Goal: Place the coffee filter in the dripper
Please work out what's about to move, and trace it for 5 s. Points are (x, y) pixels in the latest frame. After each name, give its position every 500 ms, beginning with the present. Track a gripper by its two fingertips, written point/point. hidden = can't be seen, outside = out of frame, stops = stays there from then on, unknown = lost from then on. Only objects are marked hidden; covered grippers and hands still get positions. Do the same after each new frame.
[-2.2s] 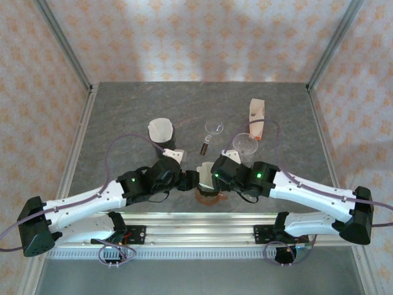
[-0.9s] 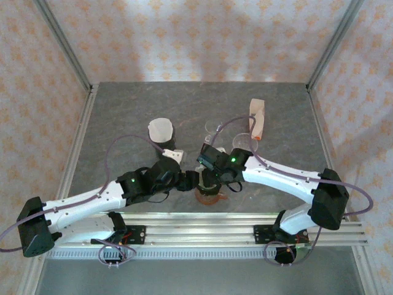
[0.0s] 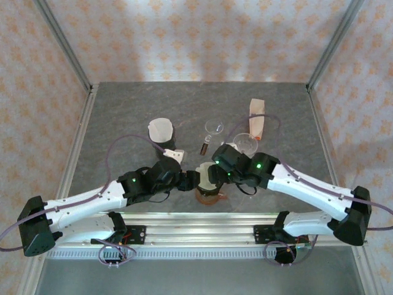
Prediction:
amber glass server: (208, 193) (208, 193) (208, 193) (208, 193) (208, 193) (208, 193) (204, 190) (195, 186) (189, 182) (186, 179) (183, 174)
dark green dripper: (209, 181) (209, 181) (209, 181) (209, 181) (209, 181) (209, 180) (205, 177) (195, 172) (187, 168) (183, 165) (180, 160)
white paper filter: (208, 176) (209, 176) (210, 175) (210, 175) (210, 175) (210, 175) (206, 171) (194, 166) (187, 162) (183, 159) (180, 154)
robot's left gripper: (186, 173)/(199, 175) (186, 173)/(198, 175) (183, 171)/(200, 173) (163, 166)/(180, 166) (164, 186)/(176, 185) (164, 184)/(176, 183) (162, 189)/(173, 187) (161, 193)/(168, 192) (176, 191)/(179, 190) (178, 185)/(178, 185) (175, 179)/(175, 179)
robot's right gripper: (213, 174)/(231, 171) (217, 178)/(235, 175) (228, 167)/(246, 166) (236, 185)/(250, 185) (230, 202)/(236, 202) (221, 202)/(225, 202) (217, 197)/(220, 197) (206, 186)/(210, 187) (202, 182)/(205, 183) (198, 179)/(201, 180) (195, 172)/(199, 173)

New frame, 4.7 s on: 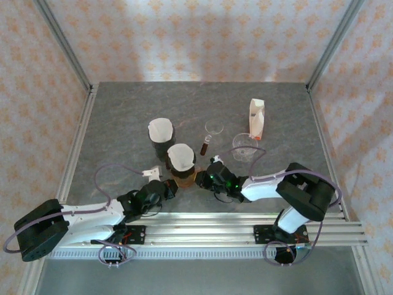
amber glass server: (184, 176) (182, 172) (180, 169) stops
dark green dripper: (181, 162) (180, 157) (179, 154) stops
white paper filter: (181, 157) (179, 152) (177, 149) stops
clear glass server with wooden handle: (212, 132) (212, 132) (212, 132) (212, 132) (212, 132) (212, 132) (212, 132) (209, 129) (213, 153) (217, 176) (211, 186)
robot's left gripper: (176, 182)/(176, 182) (174, 178)/(174, 178) (173, 175)/(173, 175) (169, 174)/(171, 173) (151, 178)/(156, 174) (143, 177)/(157, 171) stops
robot's right gripper: (197, 177)/(200, 178) (194, 169)/(198, 170) (193, 165)/(197, 167) (196, 167)/(204, 170) (211, 151)/(223, 155) (215, 119)/(228, 123) (219, 122)/(227, 124) (221, 125)/(221, 125) (233, 125)/(233, 125) (229, 164)/(229, 164) (220, 177)/(220, 177)

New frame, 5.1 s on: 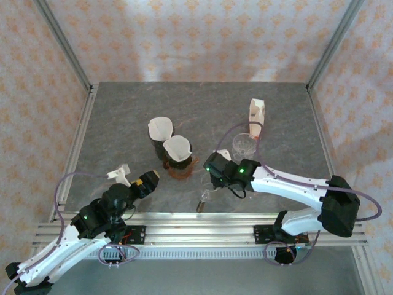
clear dripper: (245, 146) (245, 146) (245, 146) (247, 147) (237, 151) (219, 167) (213, 175) stops
robot's right gripper: (218, 177)/(220, 176) (226, 160)/(240, 162) (255, 148)/(267, 156) (255, 149)/(258, 151) (254, 145)/(254, 145) (225, 165)/(226, 165) (224, 172)/(224, 172) (218, 171)/(227, 172) (231, 160)/(245, 161) (254, 127)/(262, 130) (255, 115)/(262, 119)

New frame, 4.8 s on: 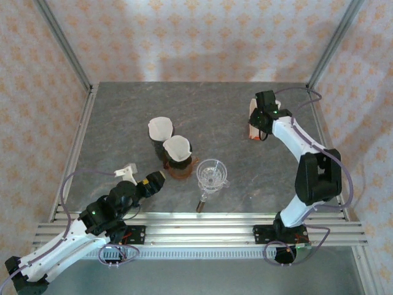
white paper filter: (258, 120) (258, 120) (257, 120) (259, 125) (243, 145) (227, 163) (218, 172) (211, 175) (211, 173) stops
robot's left gripper: (147, 180)/(162, 173) (148, 180)/(163, 174) (148, 180)/(163, 174) (147, 178)/(162, 171) (147, 177)/(161, 170) (147, 177)/(162, 171) (148, 178)/(163, 171) (150, 177)/(164, 171) (162, 173)/(174, 170) (181, 164)/(194, 167) (187, 167)/(198, 169)
robot's right gripper: (255, 120)/(262, 123) (254, 112)/(260, 116) (256, 116)/(257, 117) (263, 111)/(263, 111) (244, 136)/(244, 136) (230, 160)/(230, 160) (212, 164)/(212, 164) (206, 167)/(206, 167) (200, 168)/(211, 163) (217, 166)/(229, 163) (224, 165)/(230, 164)

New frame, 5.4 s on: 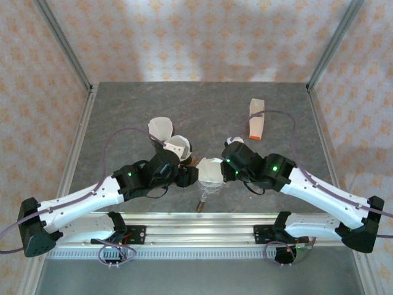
robot's right gripper: (224, 166)/(227, 166) (219, 168)/(232, 166) (217, 176)/(232, 172) (222, 165)/(232, 164) (225, 166)/(225, 166) (224, 167)/(224, 167) (224, 168)/(224, 168) (224, 168)/(224, 168) (217, 170)/(230, 168) (216, 179)/(230, 174) (215, 169)/(235, 164)

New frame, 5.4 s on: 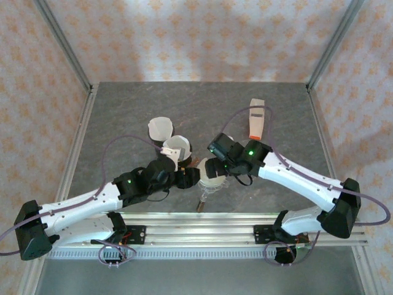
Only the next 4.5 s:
robot's left gripper: (188, 170)/(199, 172) (188, 171)/(200, 171) (188, 171)/(200, 171) (188, 171)/(200, 171) (184, 168)/(200, 170) (156, 154)/(168, 152) (136, 149)/(137, 149) (148, 157)/(148, 157) (155, 154)/(155, 154) (162, 146)/(162, 146)
robot's right gripper: (212, 169)/(233, 165) (213, 175)/(233, 169) (212, 173)/(232, 168) (224, 161)/(245, 159) (228, 161)/(249, 161) (234, 162)/(255, 162) (237, 162)/(257, 162) stops

